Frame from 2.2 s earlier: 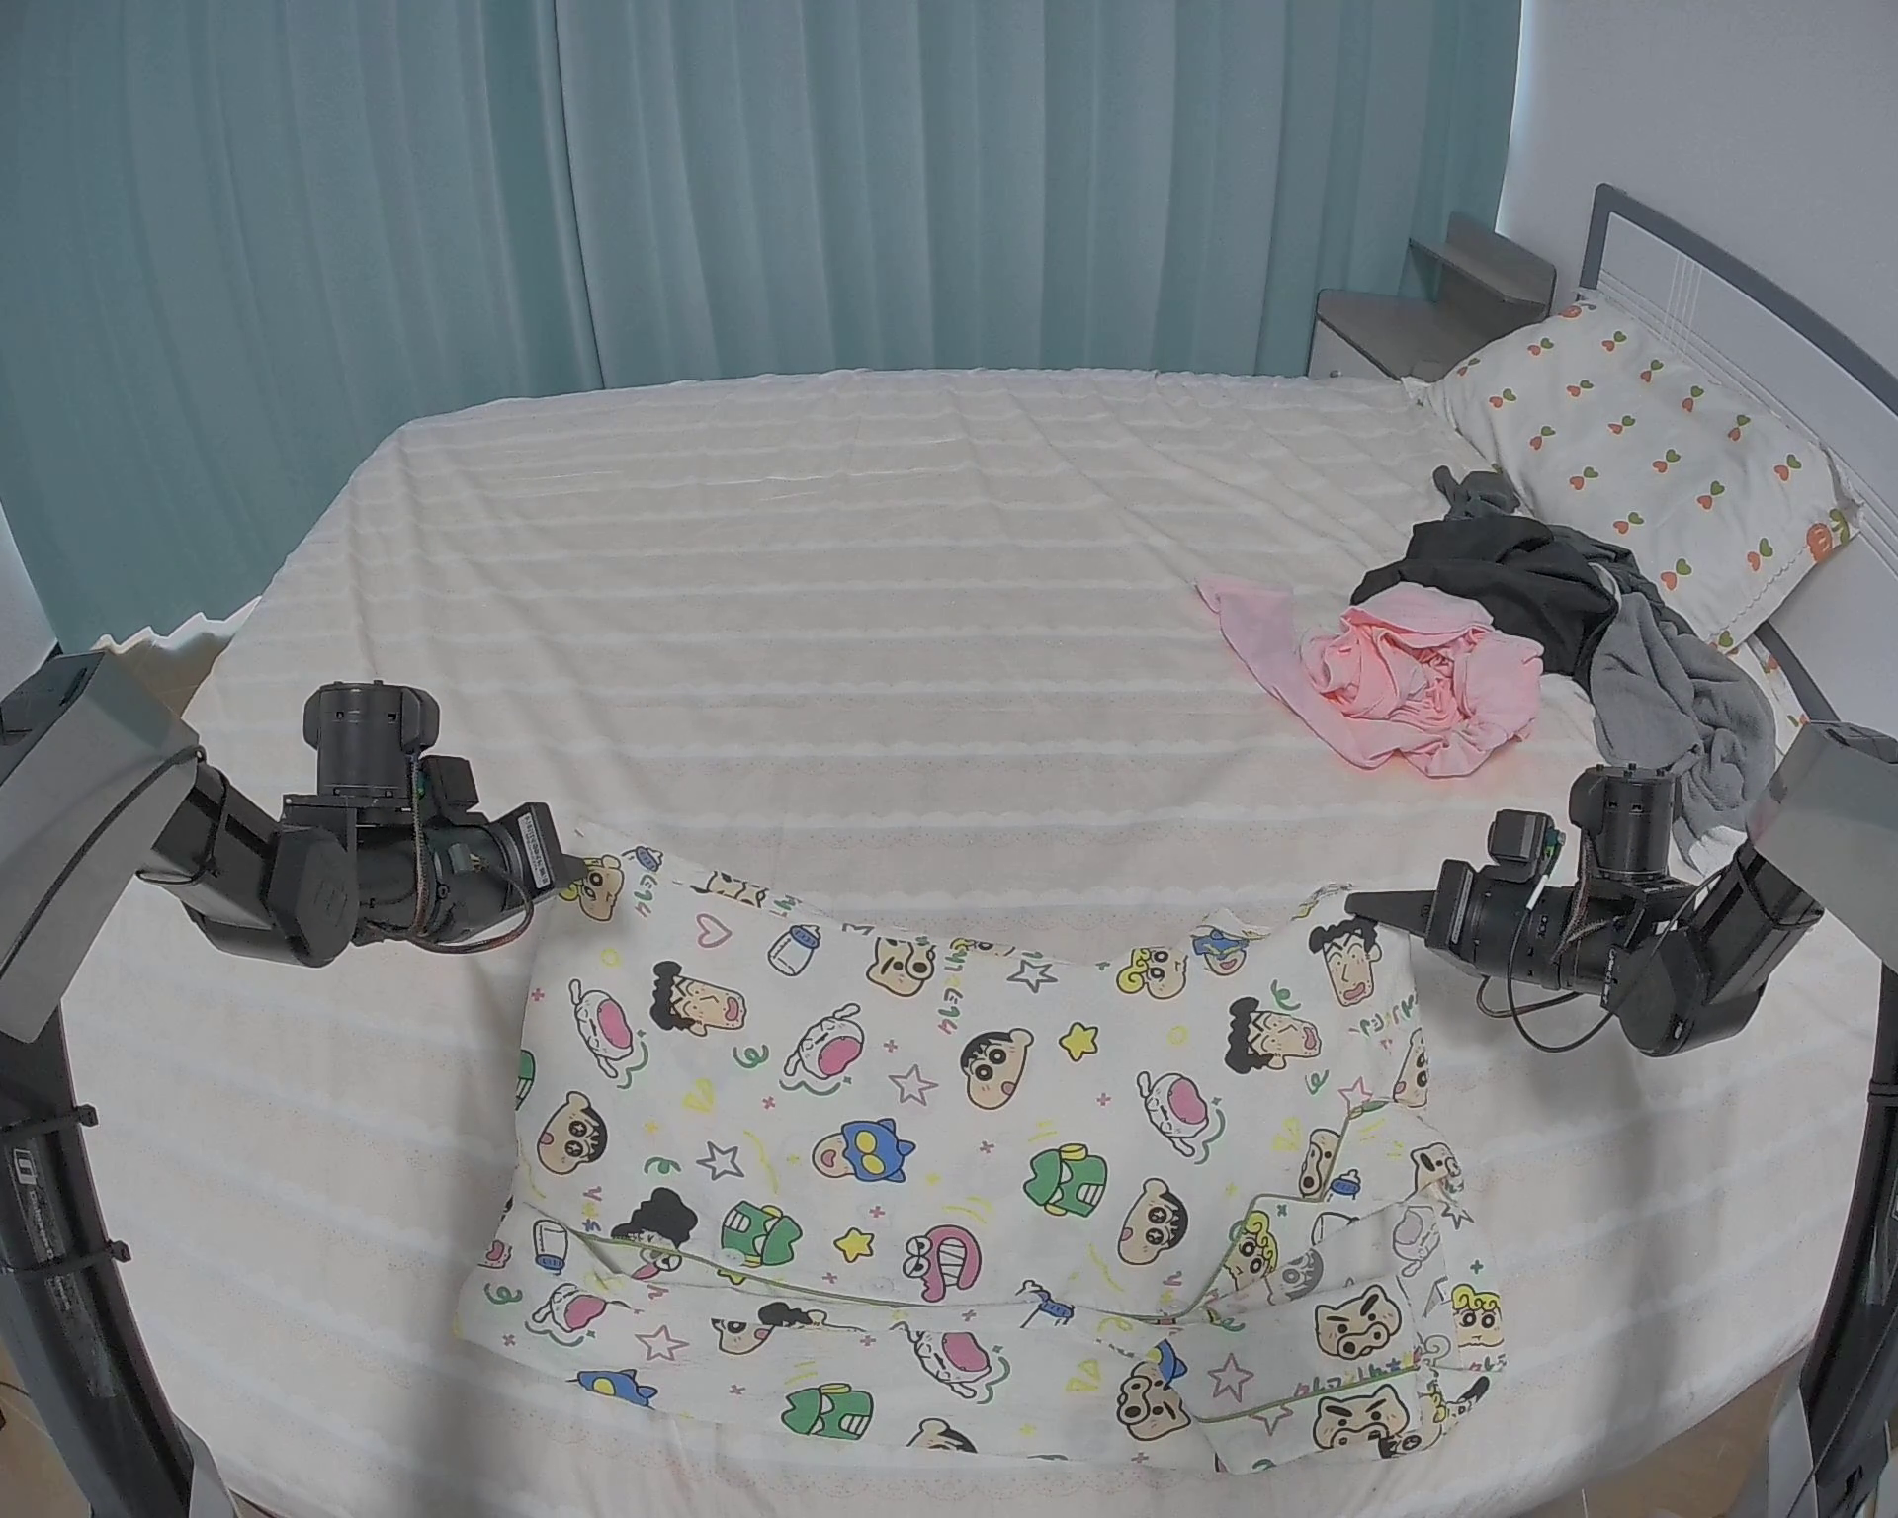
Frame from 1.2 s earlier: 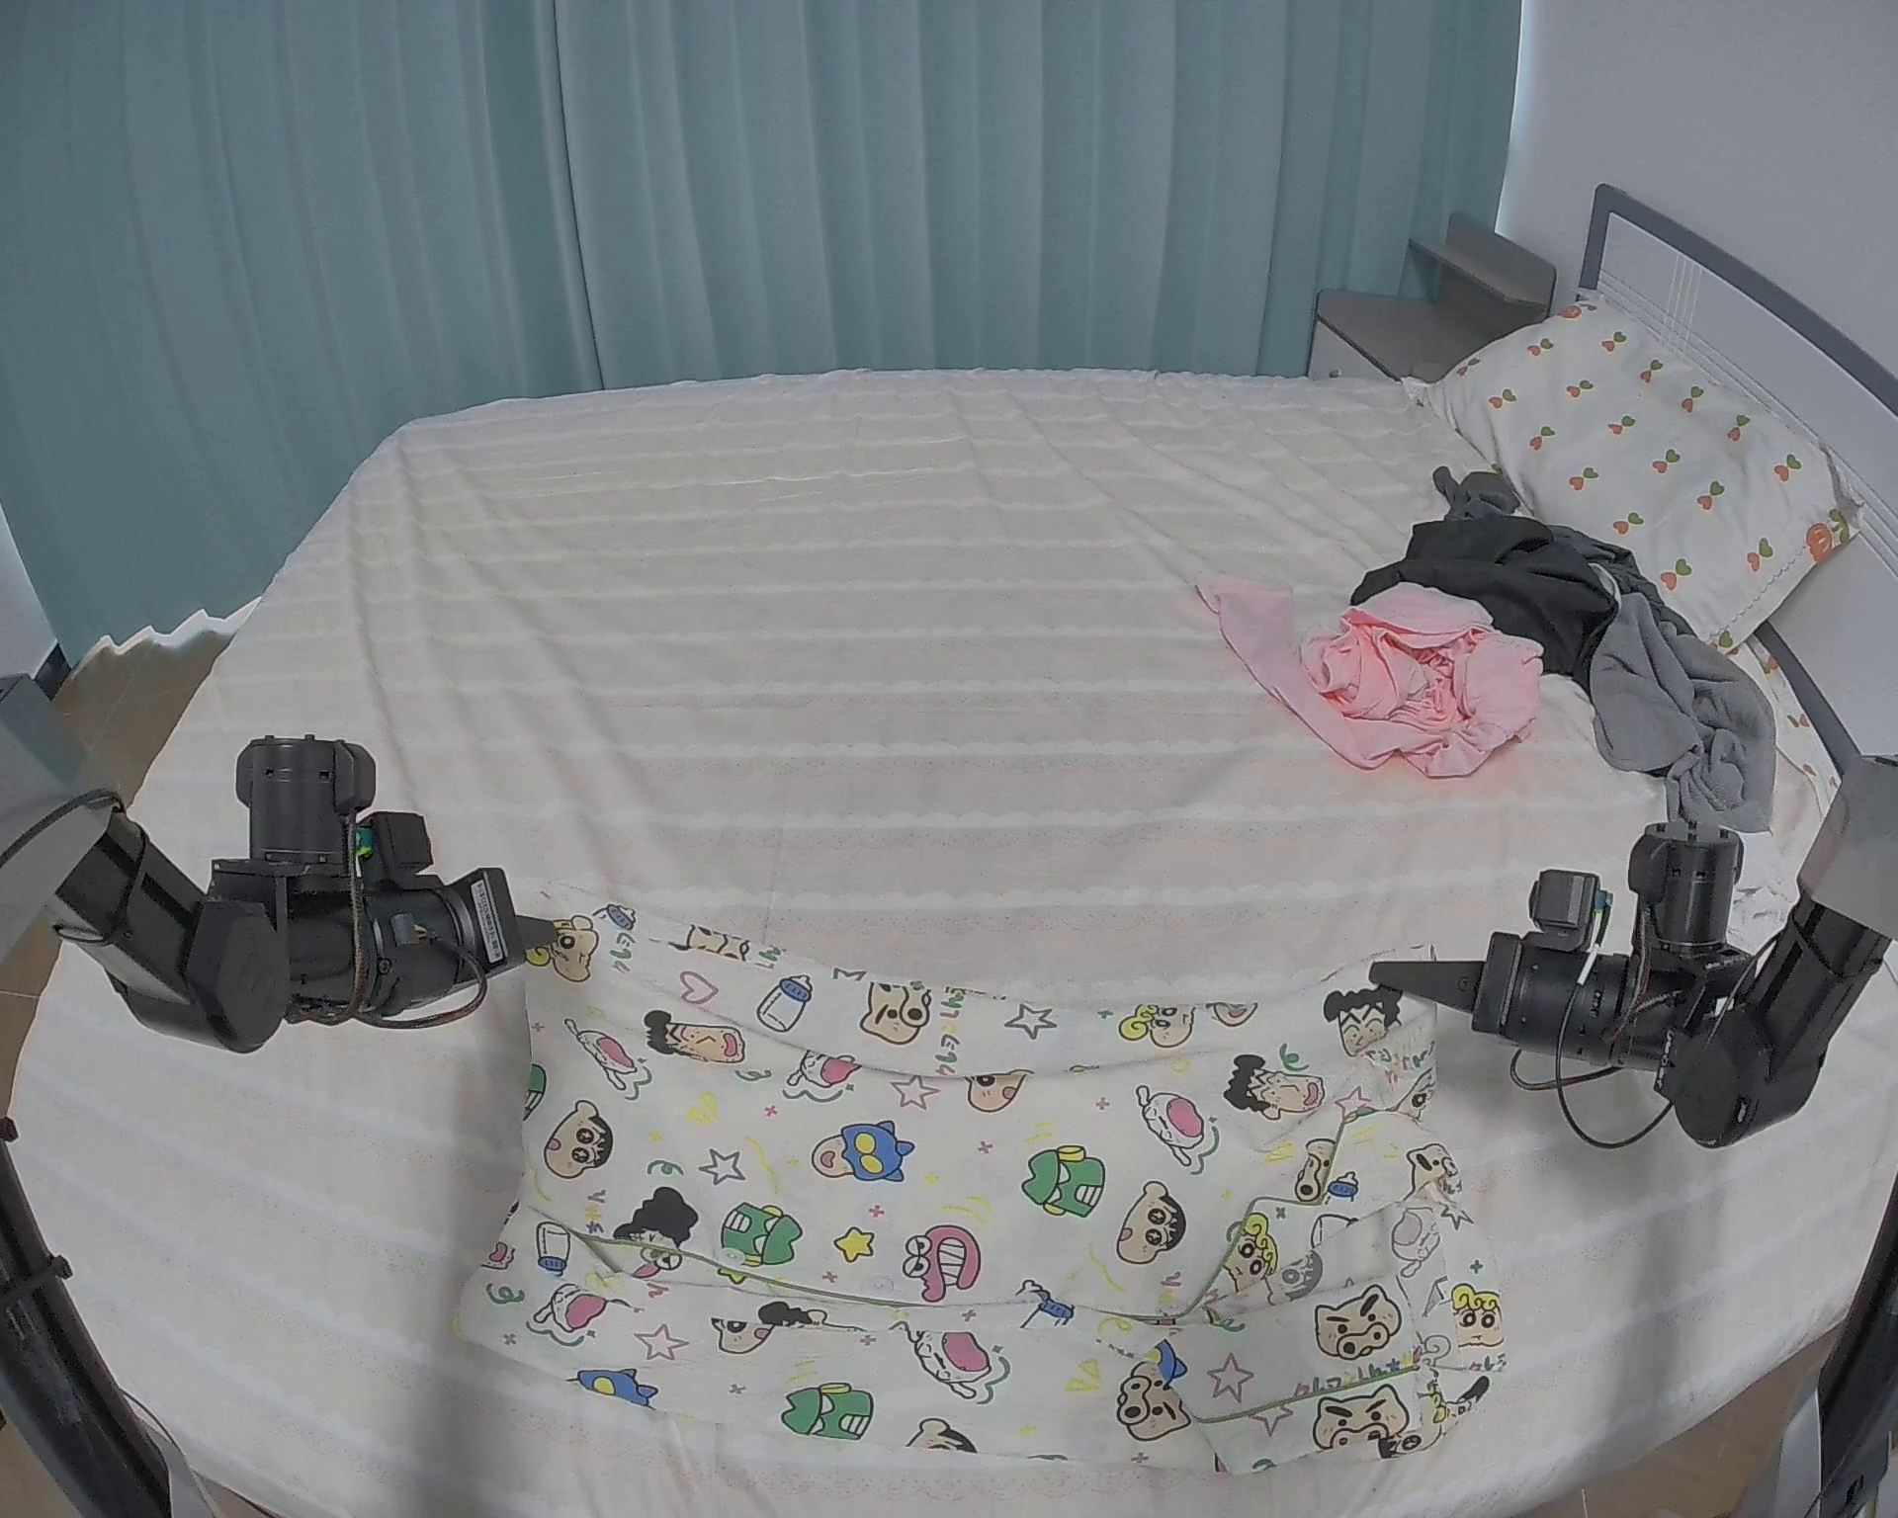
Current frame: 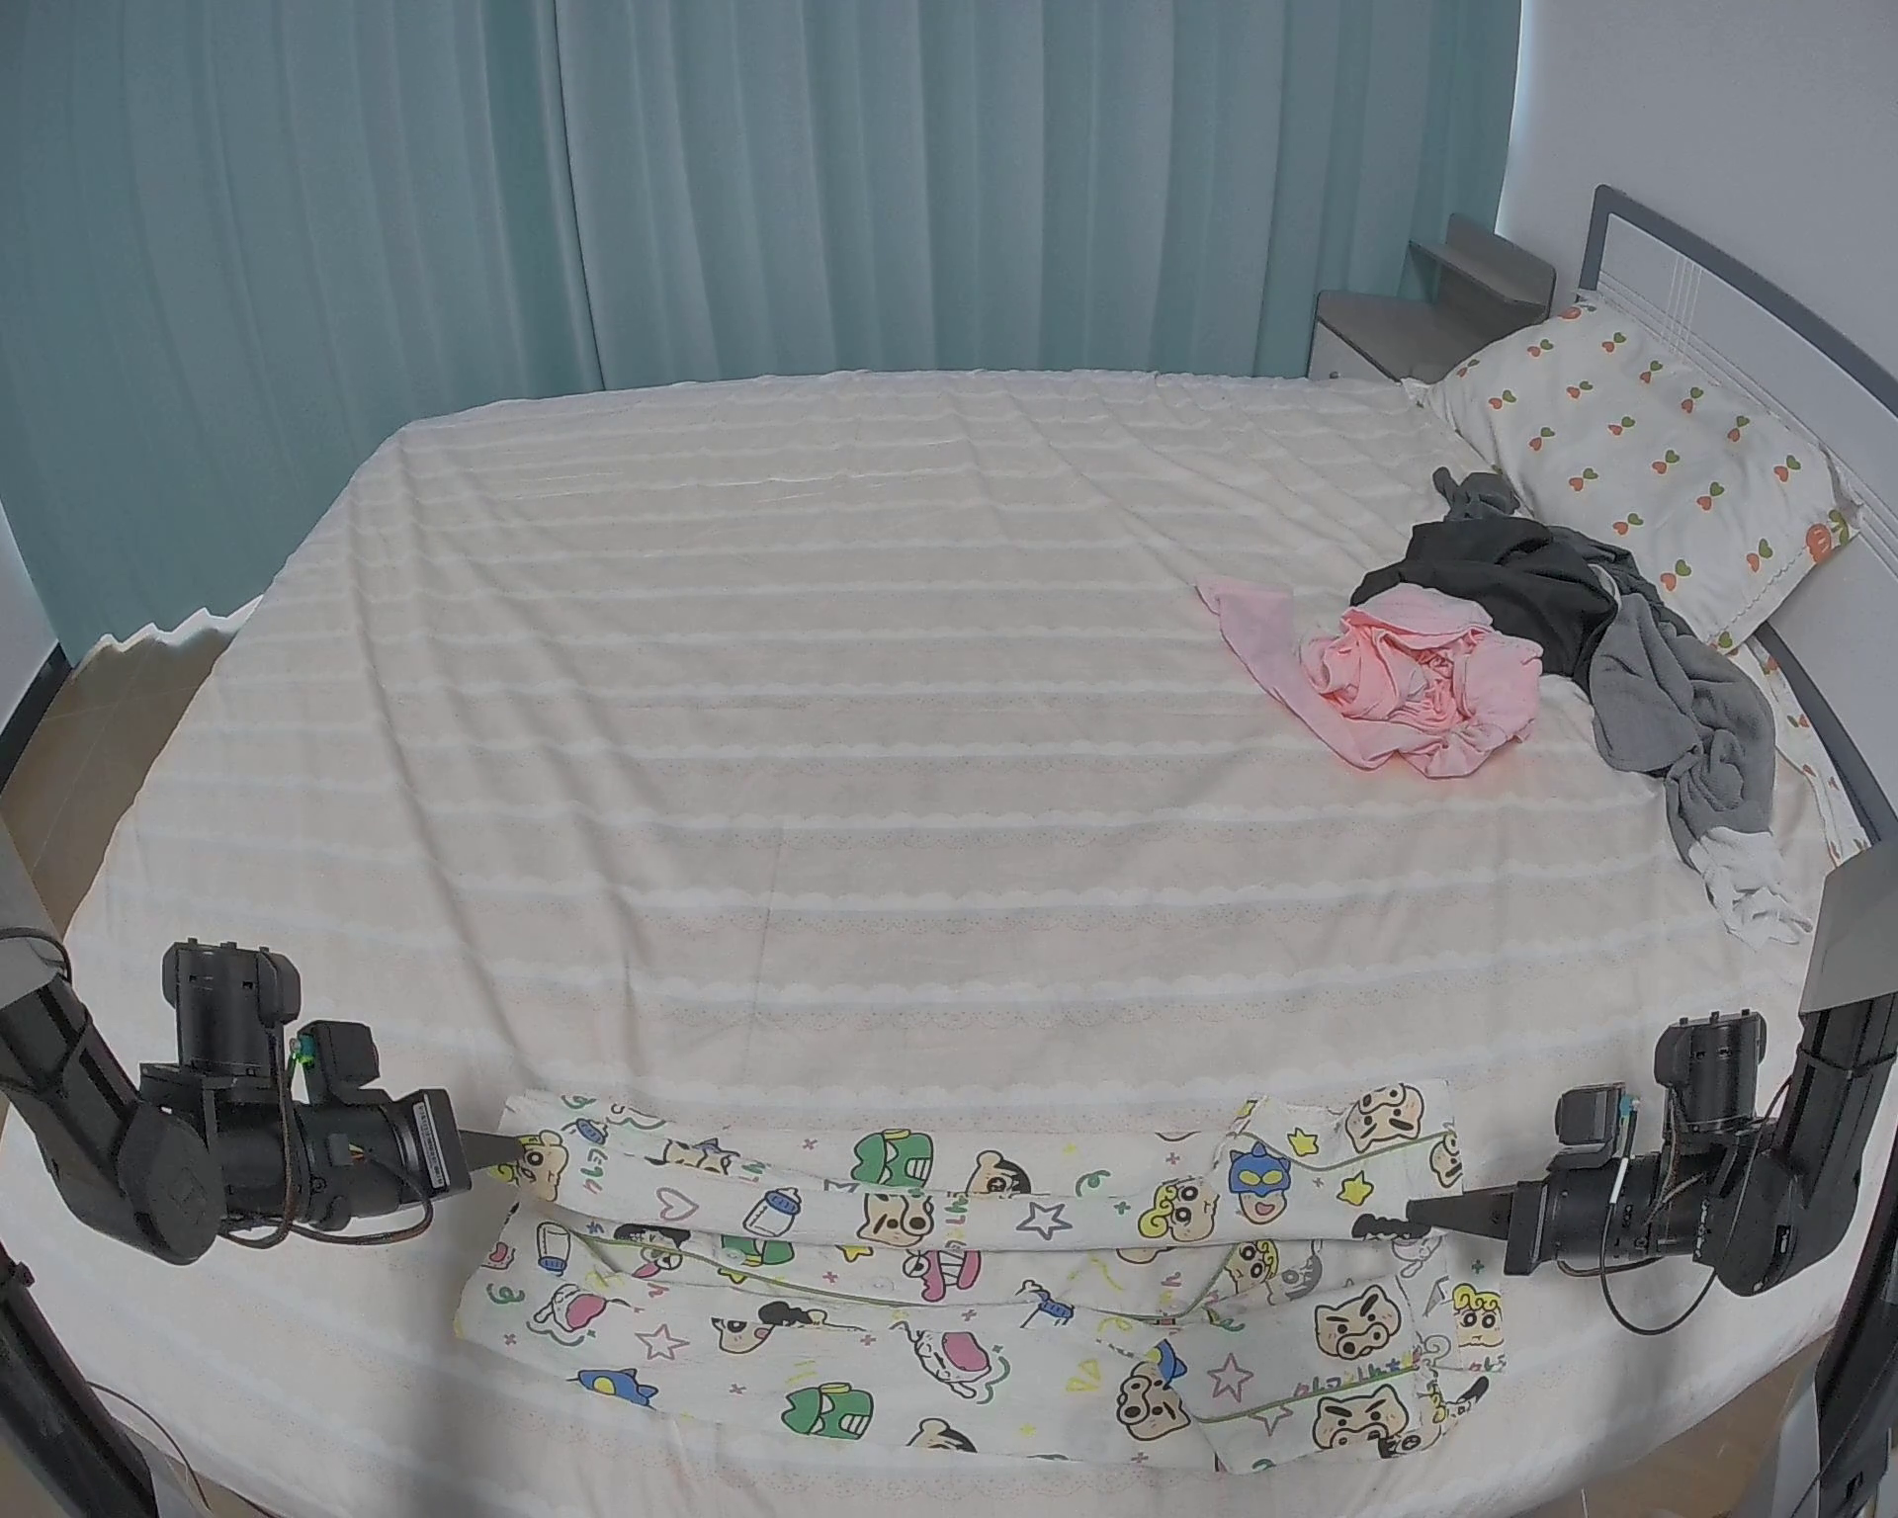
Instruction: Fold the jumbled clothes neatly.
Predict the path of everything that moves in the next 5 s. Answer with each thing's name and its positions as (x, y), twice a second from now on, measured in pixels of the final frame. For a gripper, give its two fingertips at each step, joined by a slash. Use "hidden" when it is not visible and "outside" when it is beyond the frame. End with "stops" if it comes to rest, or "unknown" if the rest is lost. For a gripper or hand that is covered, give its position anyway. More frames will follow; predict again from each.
robot's left gripper: (512, 1149)/(516, 1148) (525, 1207)/(530, 1206) (500, 1251)/(568, 1227) (481, 1248)/(531, 1175) (479, 1241)/(502, 1159) (476, 1244)/(498, 1163) (476, 1245)/(498, 1164) (476, 1246)/(498, 1164) (477, 1246)/(499, 1165) (476, 1244)/(498, 1164) (473, 1226)/(498, 1163)
robot's right gripper: (1411, 1208)/(1413, 1207) (1411, 1256)/(1414, 1254) (1403, 1281)/(1427, 1269) (1456, 1193)/(1518, 1169) (1367, 1148)/(1420, 1140) (1334, 1134)/(1394, 1144) (1349, 1135)/(1411, 1149) (1293, 1065)/(1365, 1075) (1208, 1090)/(1306, 1064) (1198, 1118)/(1299, 1083) (1239, 1126)/(1245, 1124)

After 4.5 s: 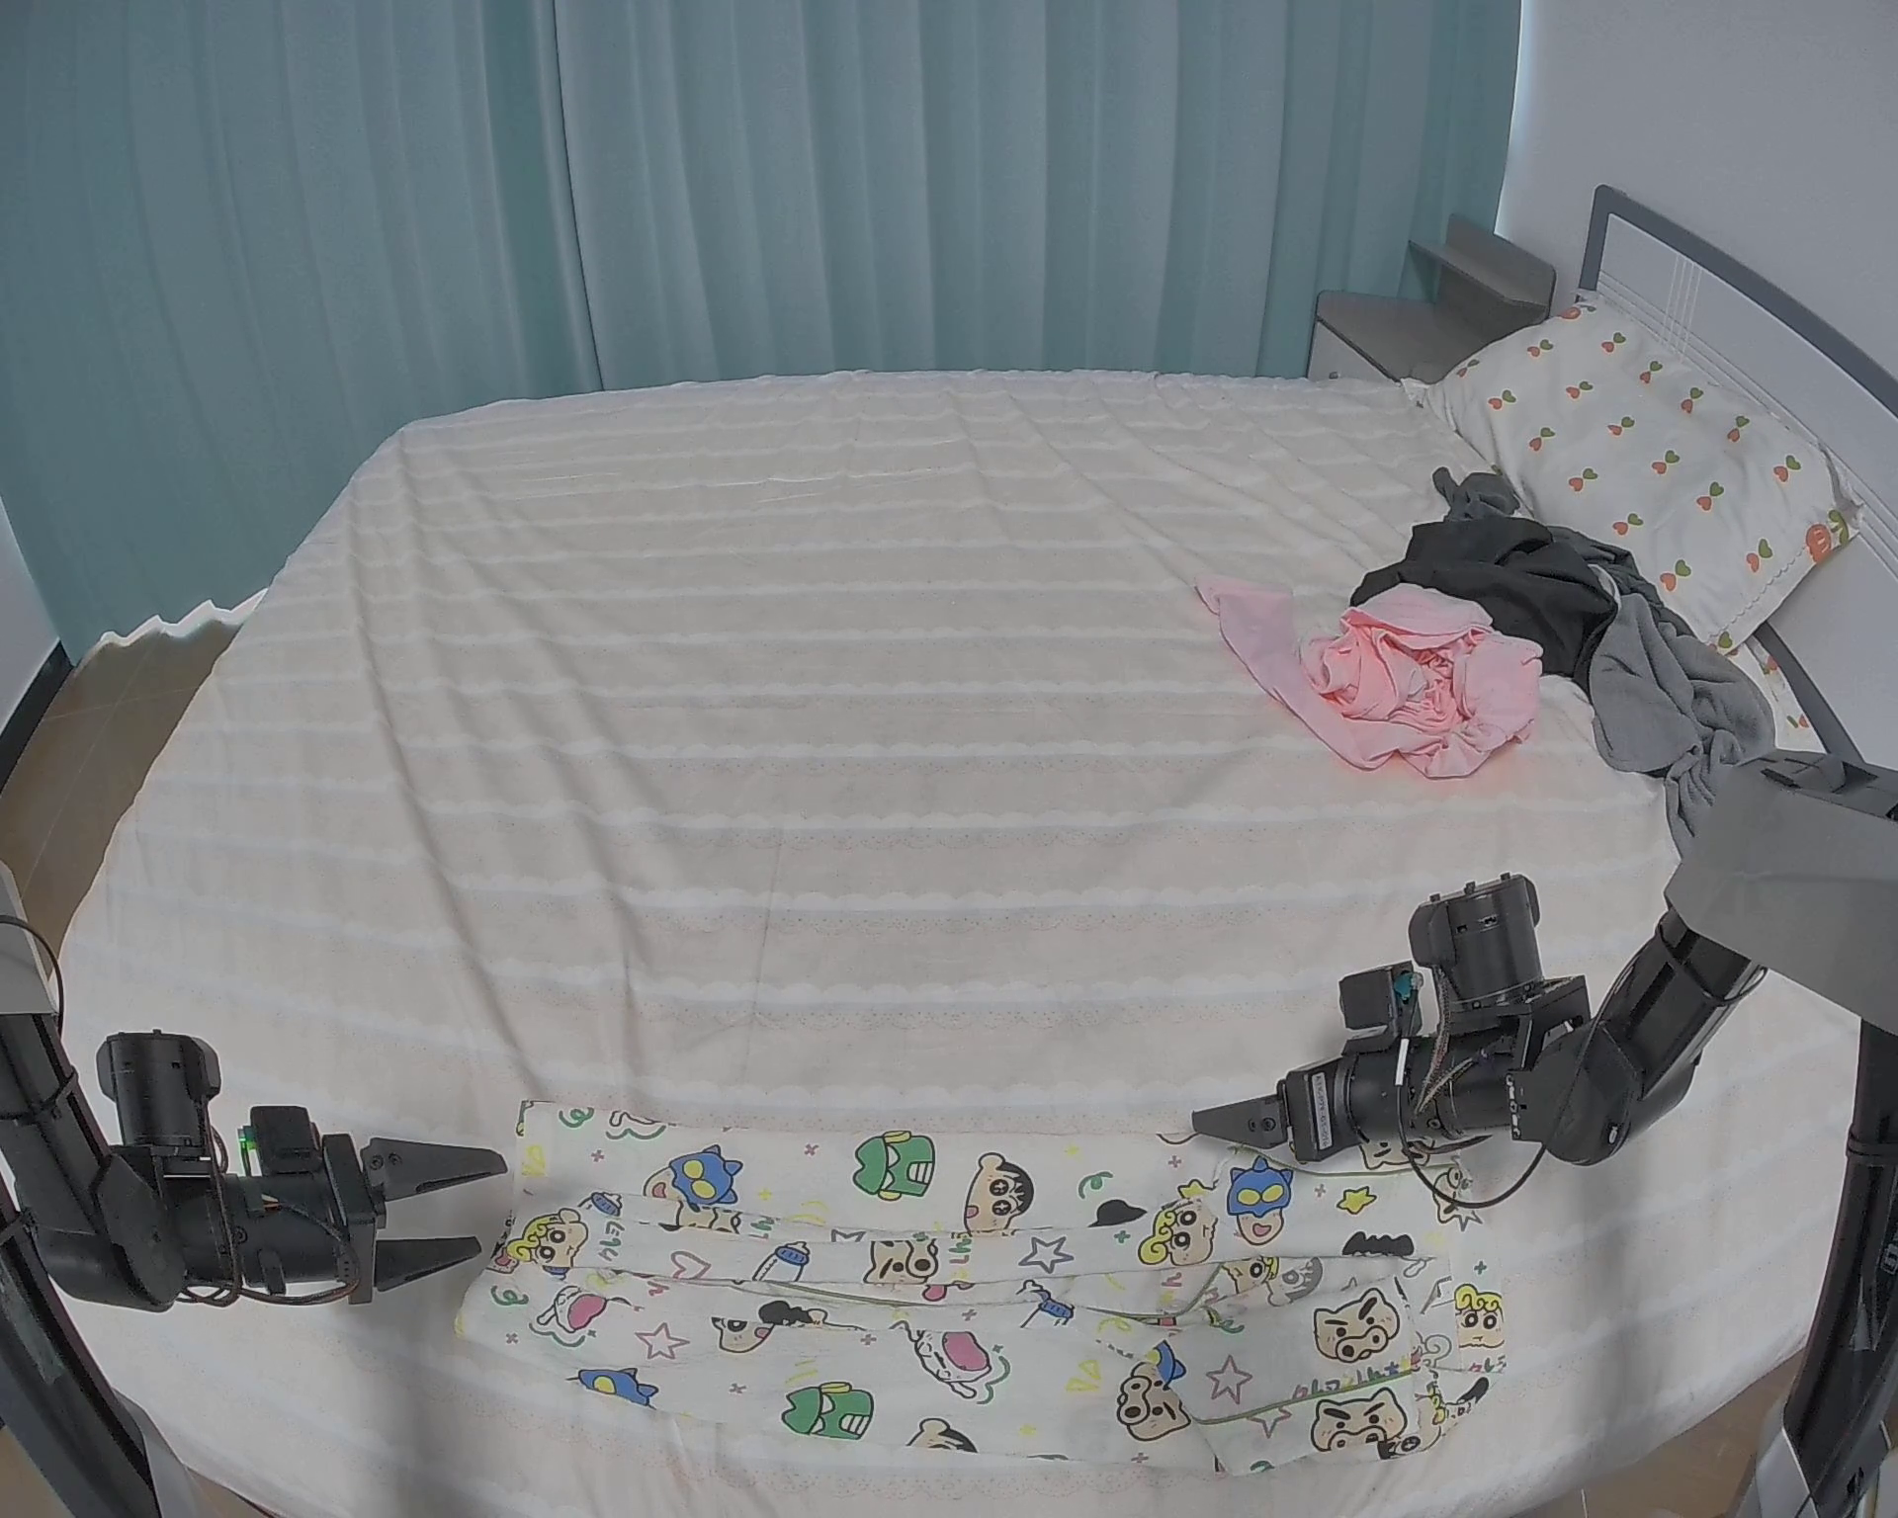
robot's left gripper: (476, 1244)/(498, 1164) (473, 1226)/(498, 1163) (481, 1246)/(505, 1181) (481, 1247)/(506, 1182) (465, 1184)/(516, 1105) (513, 1151)/(579, 1063) (498, 1126)/(581, 1061) (518, 1155)/(606, 1093) (552, 1140)/(560, 1134) (553, 1076)/(557, 1073) (565, 1031)/(569, 1028)
robot's right gripper: (1198, 1118)/(1299, 1083) (1239, 1126)/(1245, 1124) (1225, 1126)/(1230, 1124) (1170, 1145)/(1274, 1105) (1329, 1142)/(1432, 1127) (1455, 1146)/(1521, 1166) (1491, 1145)/(1546, 1173) stops

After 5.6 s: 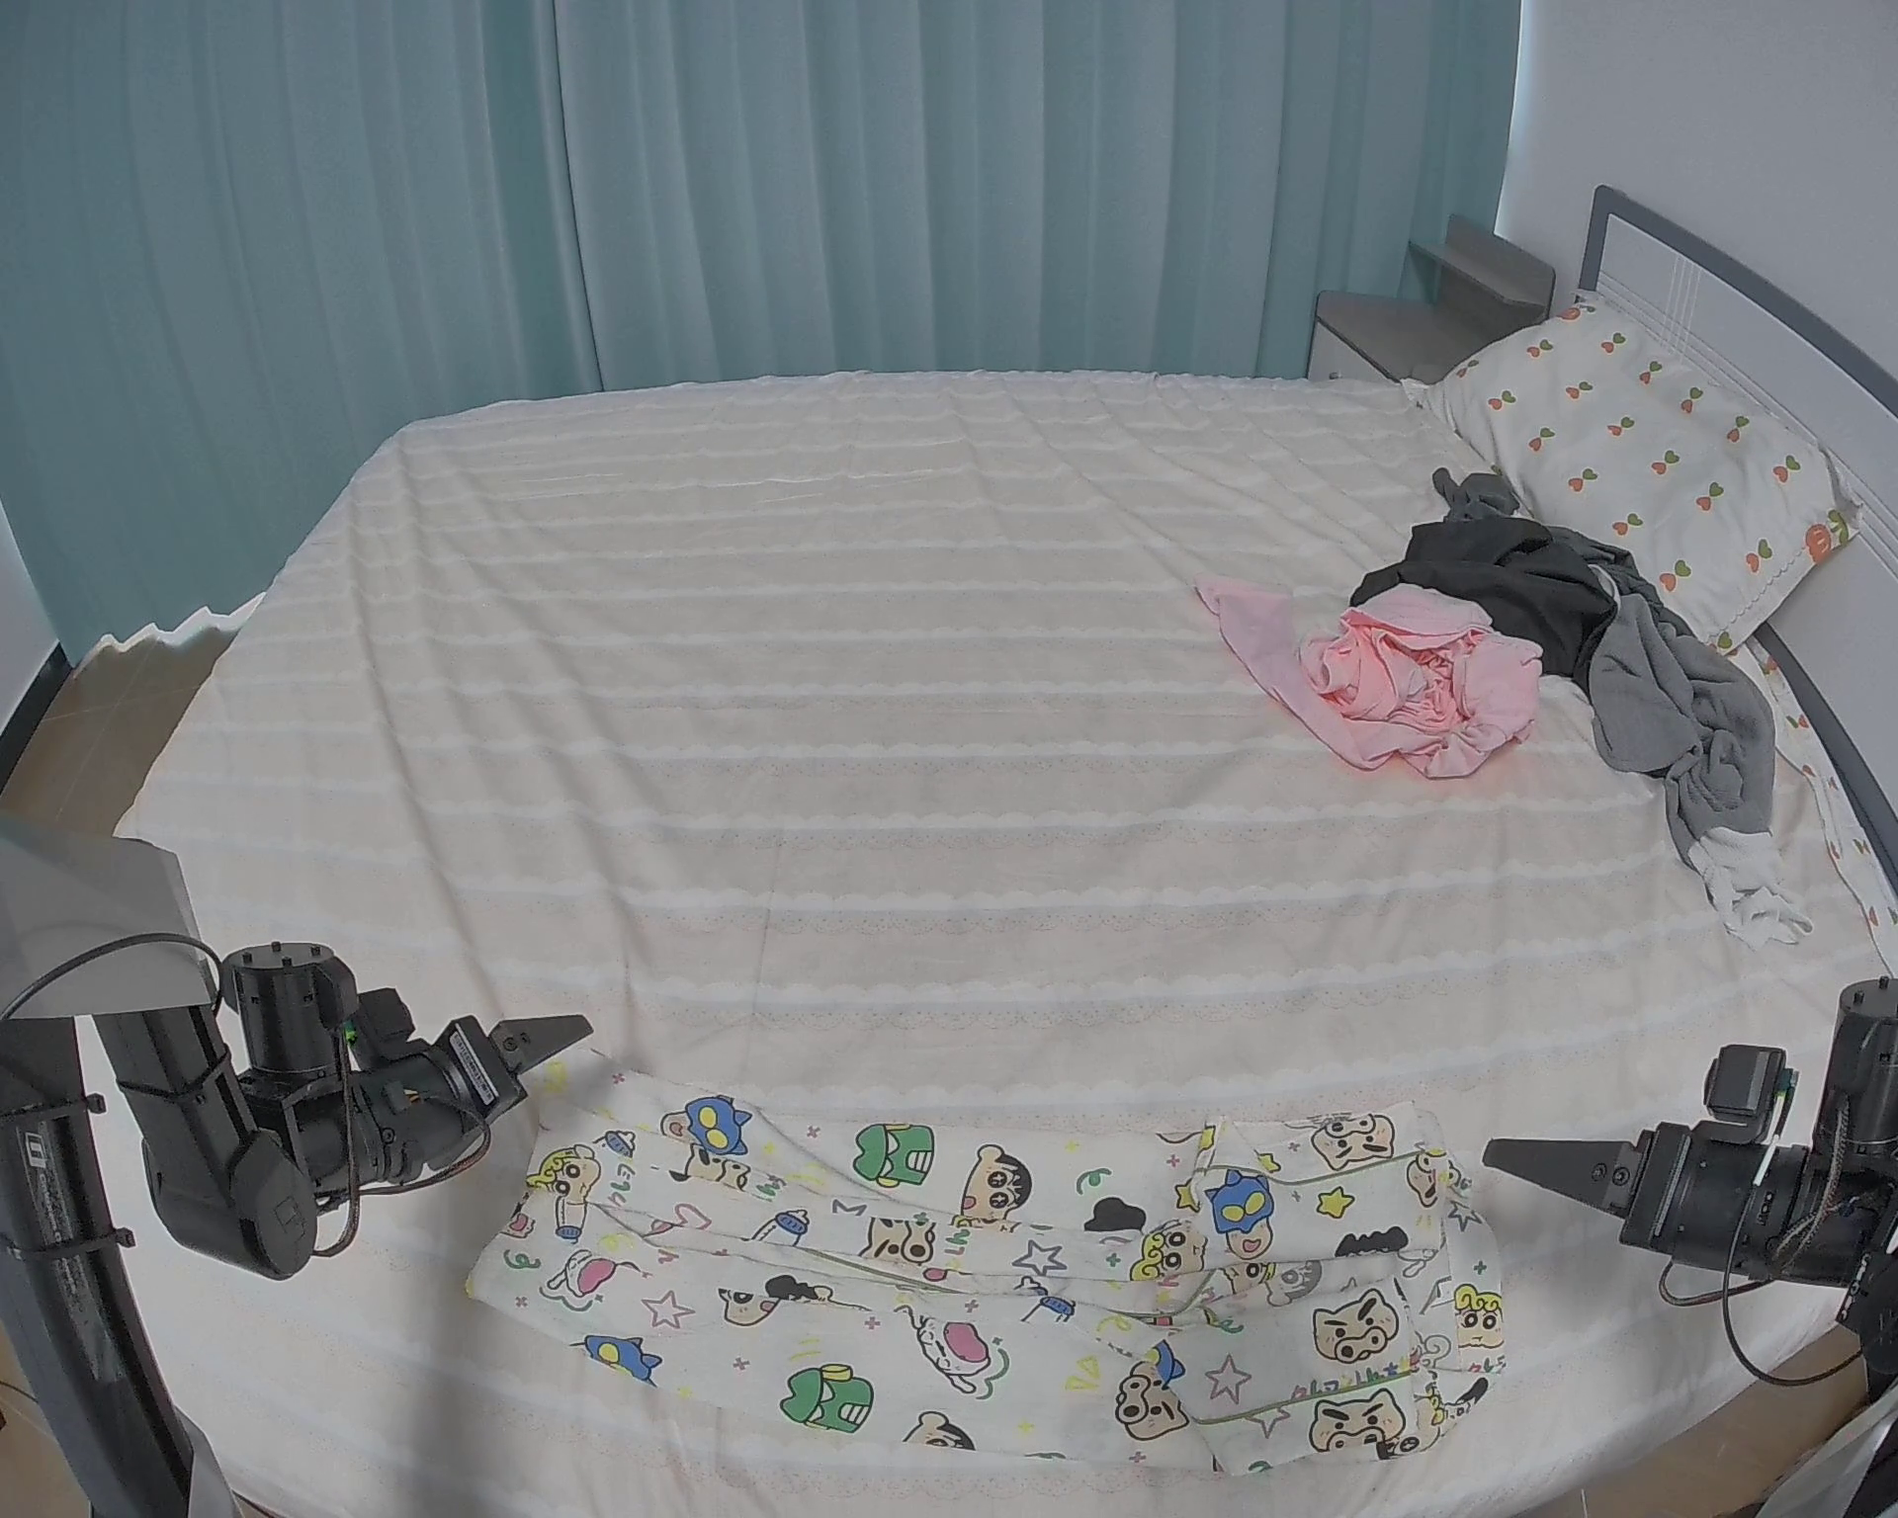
robot's left gripper: (523, 1089)/(584, 1027) (530, 1115)/(600, 1069) (530, 1121)/(609, 1097) (541, 1105)/(622, 1086) (567, 1127)/(642, 1111) (587, 1125)/(591, 1124) (568, 1054)/(572, 1052) (563, 1010)/(566, 1009) (571, 949)/(574, 948) (570, 979)/(574, 979) (548, 1108)/(551, 1109)

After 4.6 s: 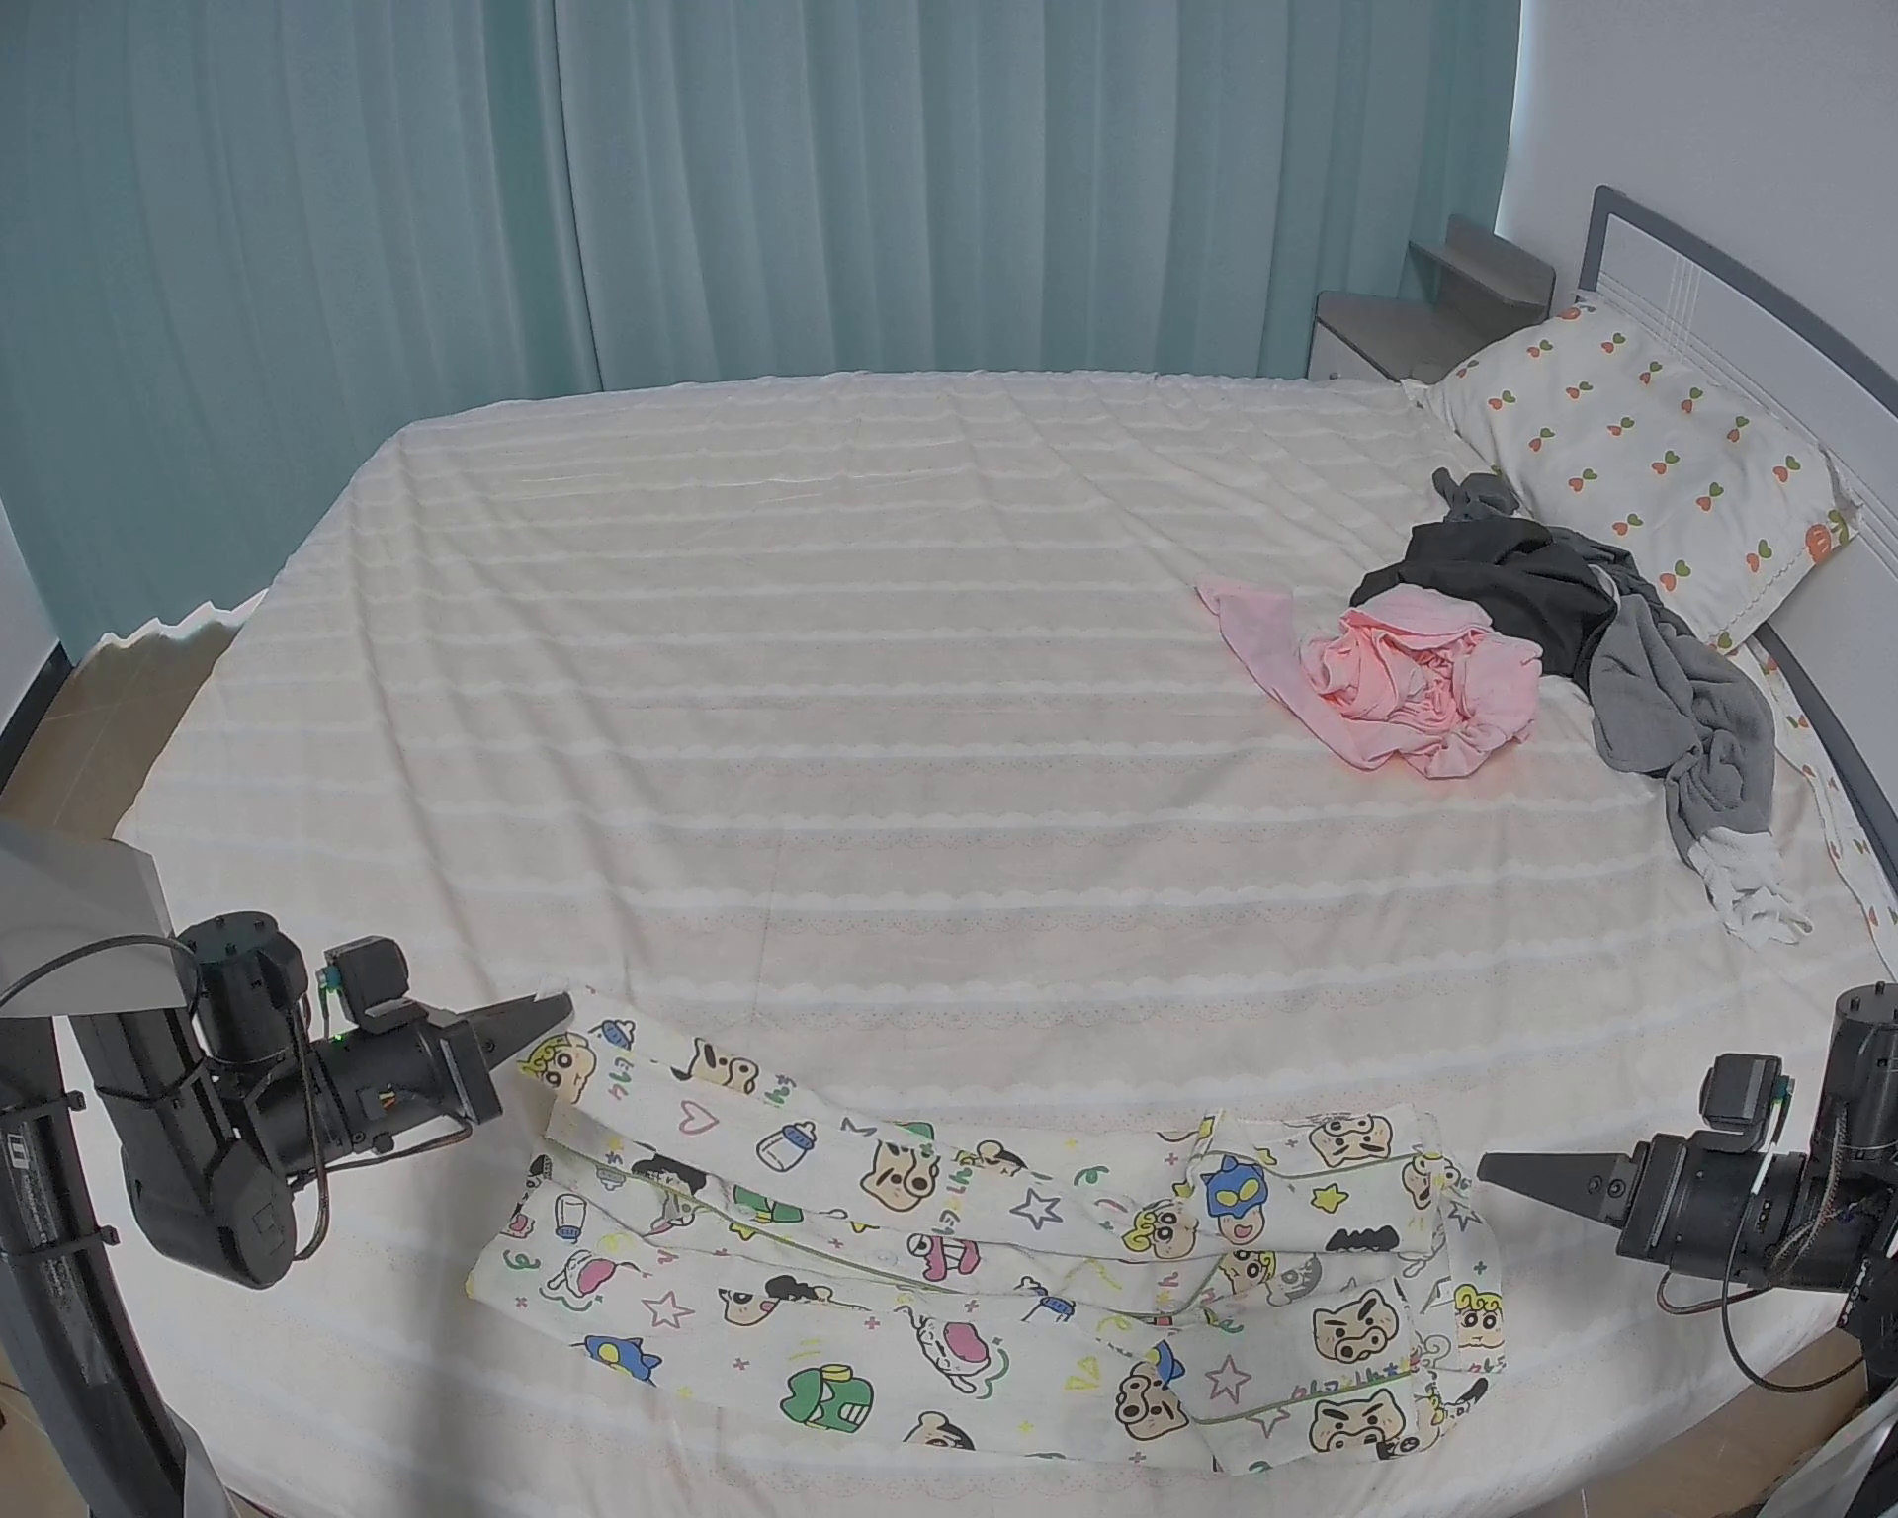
robot's left gripper: (558, 1003)/(562, 1003) (548, 1126)/(551, 1127) (526, 1185)/(529, 1185) (496, 1188)/(566, 1196) (570, 1171)/(645, 1175) (510, 1099)/(586, 1087) (434, 1145)/(529, 1142) (474, 1162)/(576, 1185) (527, 1182)/(634, 1193) (582, 1222)/(592, 1223) (540, 1208)/(547, 1208)

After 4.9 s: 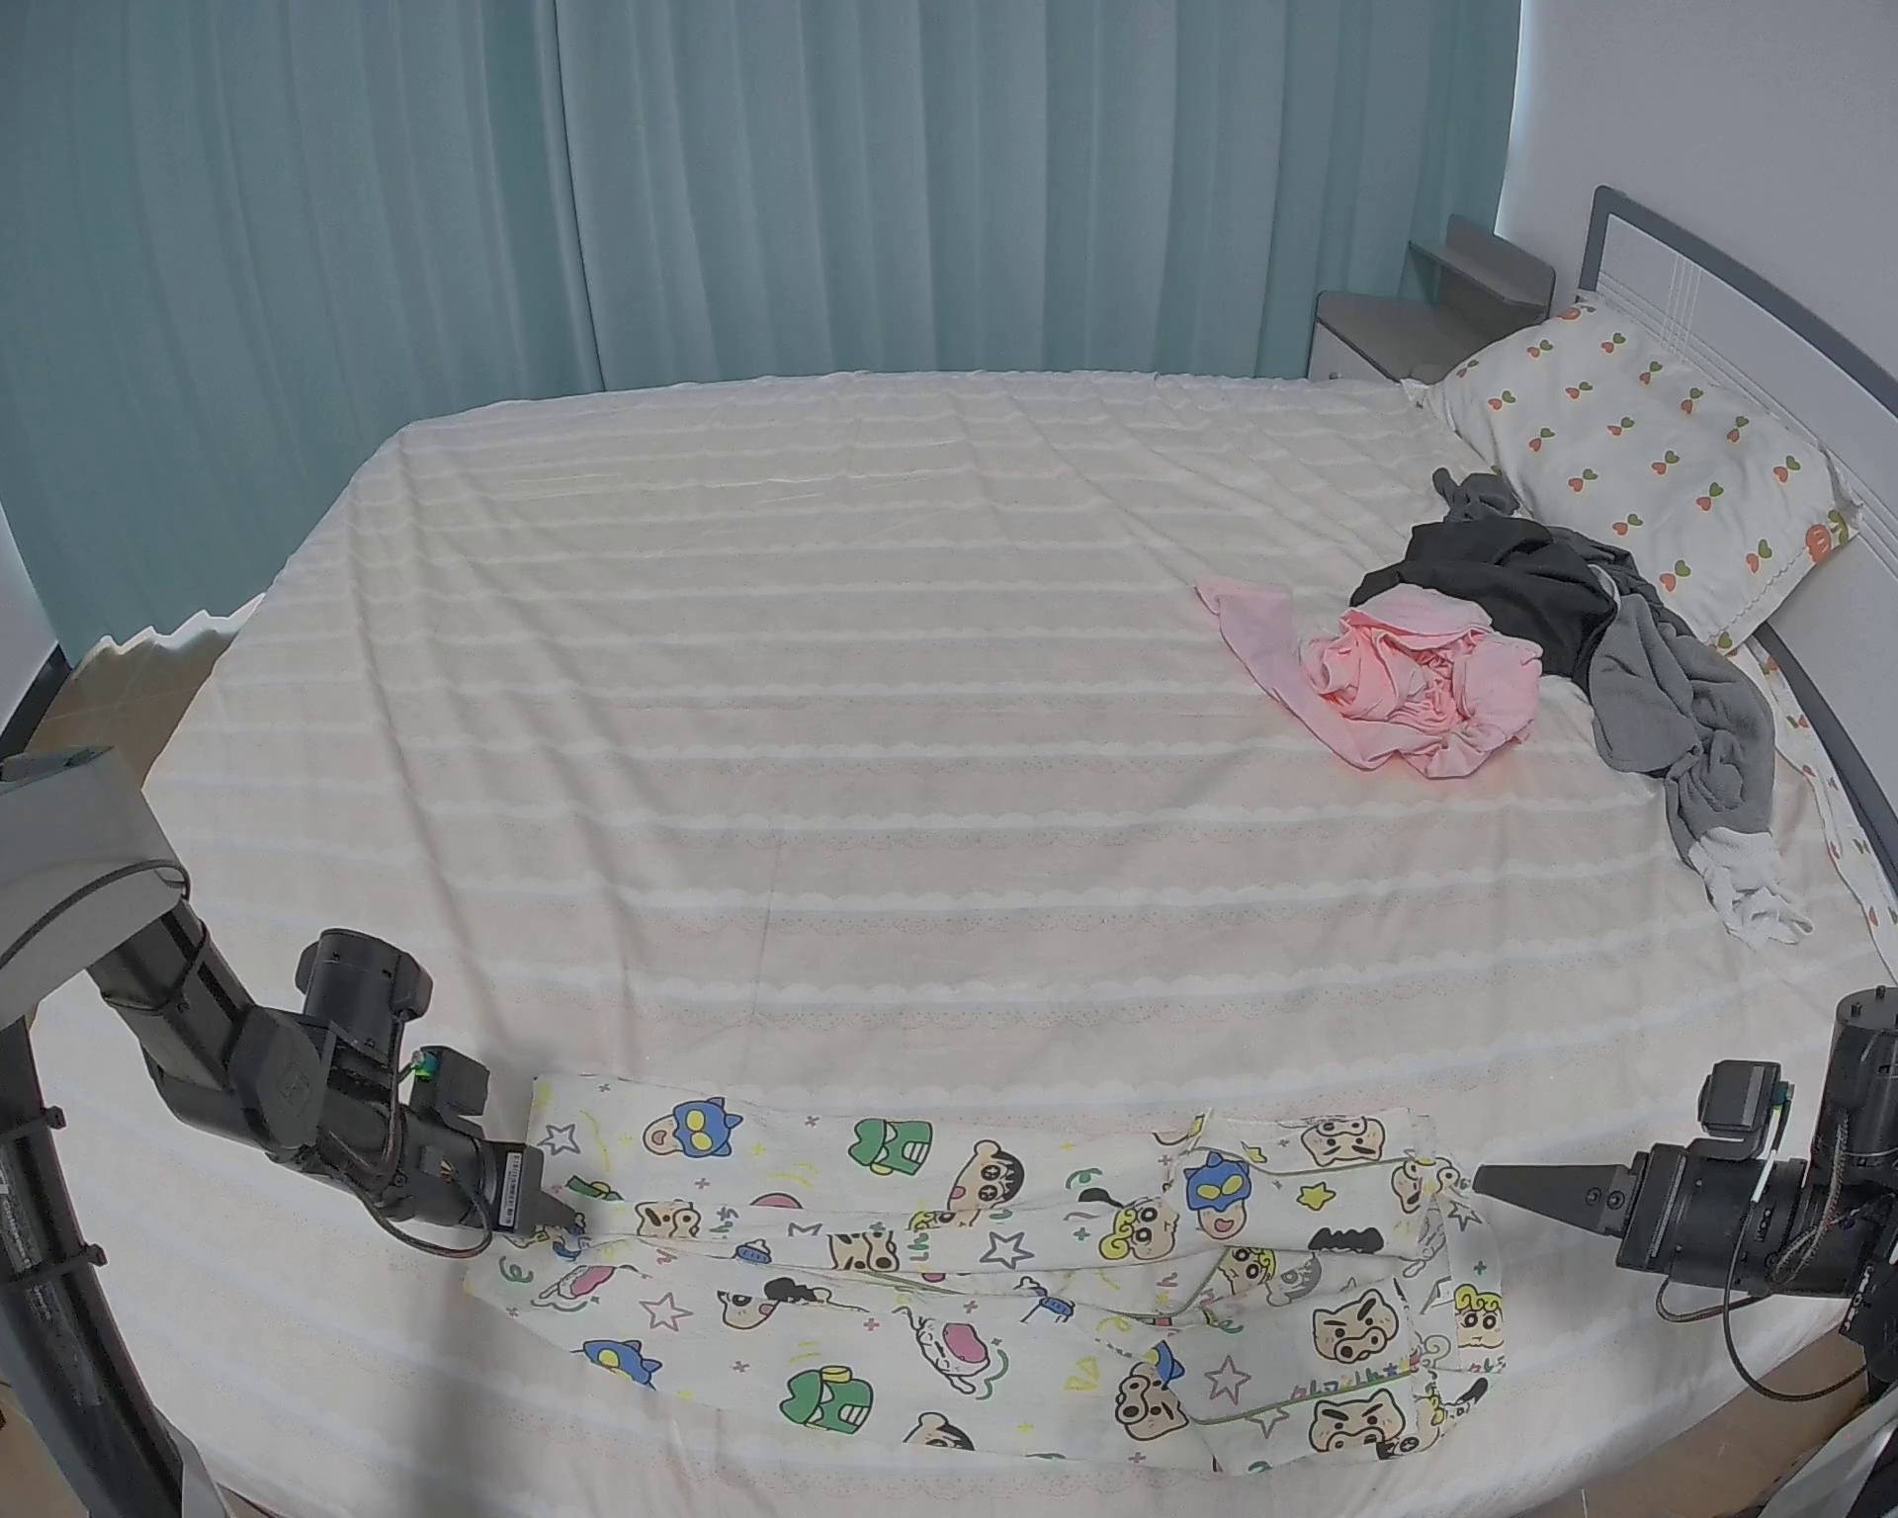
white cartoon-print shirt: (982, 1269) (919, 1263) (777, 1239) (599, 1192) (651, 1199) (704, 1215) (753, 1236) (762, 1239) (762, 1239) (777, 1210) (810, 1187)
robot's left gripper: (562, 1217)/(568, 1218) (458, 1163)/(463, 1162) (296, 1071)/(299, 1069) (152, 981)/(154, 977) (324, 1007)/(329, 1004) (645, 1054)/(653, 1053) (865, 1166)/(875, 1165) (823, 1195)/(982, 1173) (747, 1227)/(913, 1184) (699, 1216)/(847, 1160) (671, 1194)/(811, 1130)
robot's right gripper: (1481, 1178)/(1536, 1198) (1482, 1176)/(1538, 1197) (1483, 1176)/(1538, 1197) (1483, 1176)/(1538, 1197) (1483, 1176)/(1538, 1197) (1483, 1176)/(1538, 1197) (1482, 1176)/(1538, 1197) (1480, 1184)/(1536, 1205) (1479, 1188)/(1535, 1208) (1468, 1208)/(1526, 1225) (1359, 1222)/(1429, 1219)

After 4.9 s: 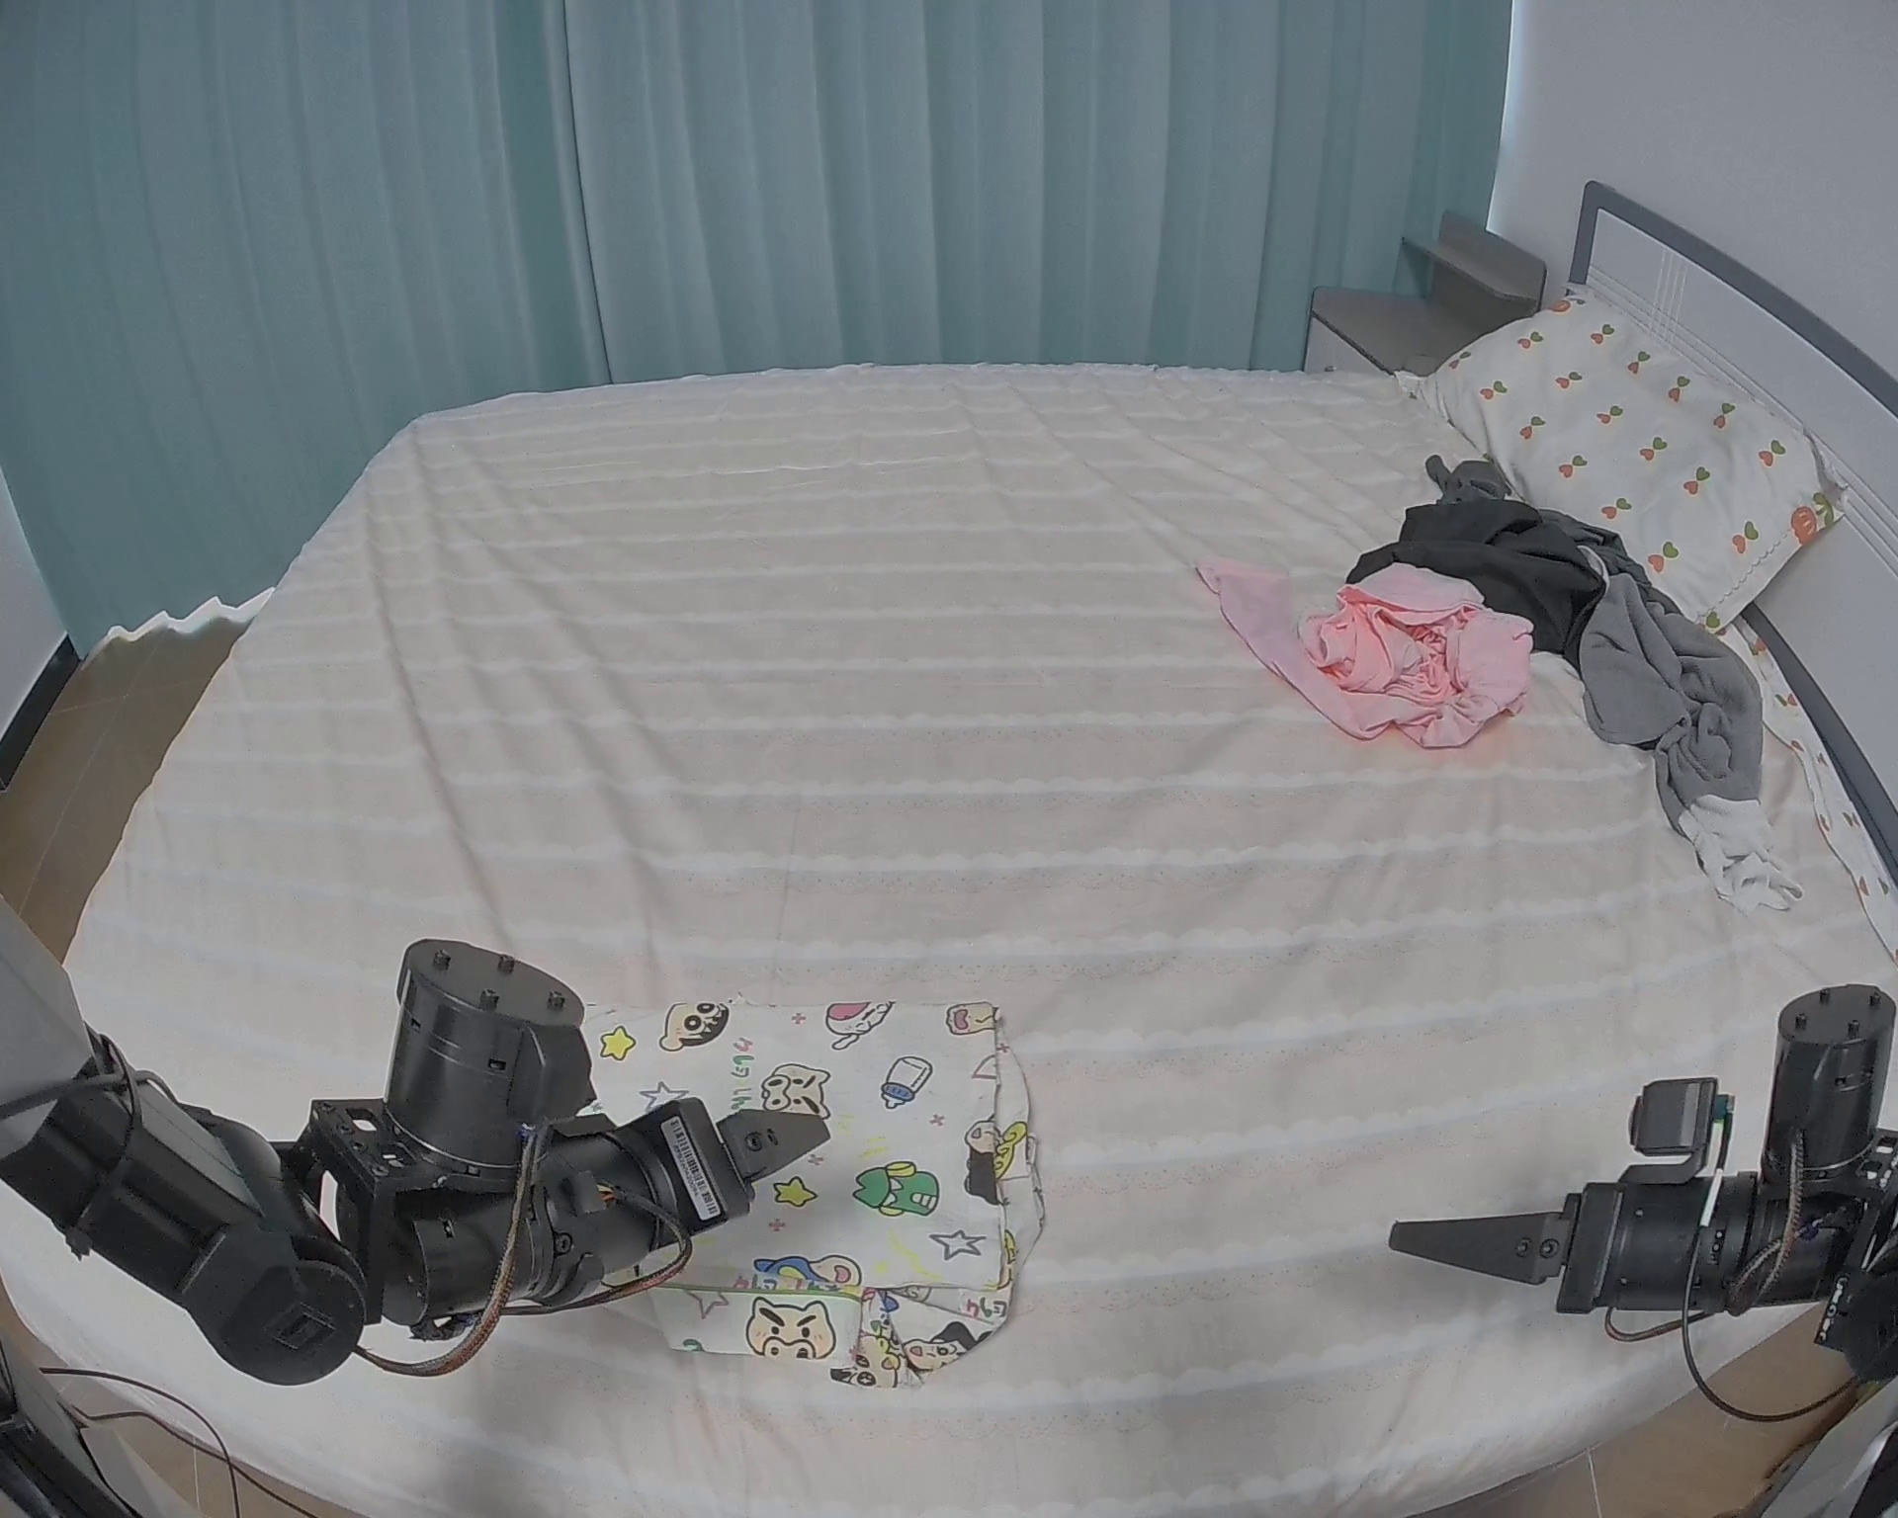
white cartoon-print shirt: (789, 1186) (896, 1193) (982, 1199) (982, 1204) (982, 1204) (982, 1204) (982, 1204) (985, 1207) (989, 1211) stops
robot's right gripper: (1398, 1233)/(1462, 1232) (1156, 1244)/(1255, 1232) (1090, 1270)/(1198, 1254) (1113, 1274)/(1223, 1257) (1123, 1261)/(1232, 1246) (1122, 1257)/(1231, 1245) (1088, 1289)/(1192, 1271) (1168, 1282)/(1173, 1282) (1202, 1304)/(1206, 1303) (1221, 1348)/(1225, 1347) (1210, 1369)/(1258, 1353)

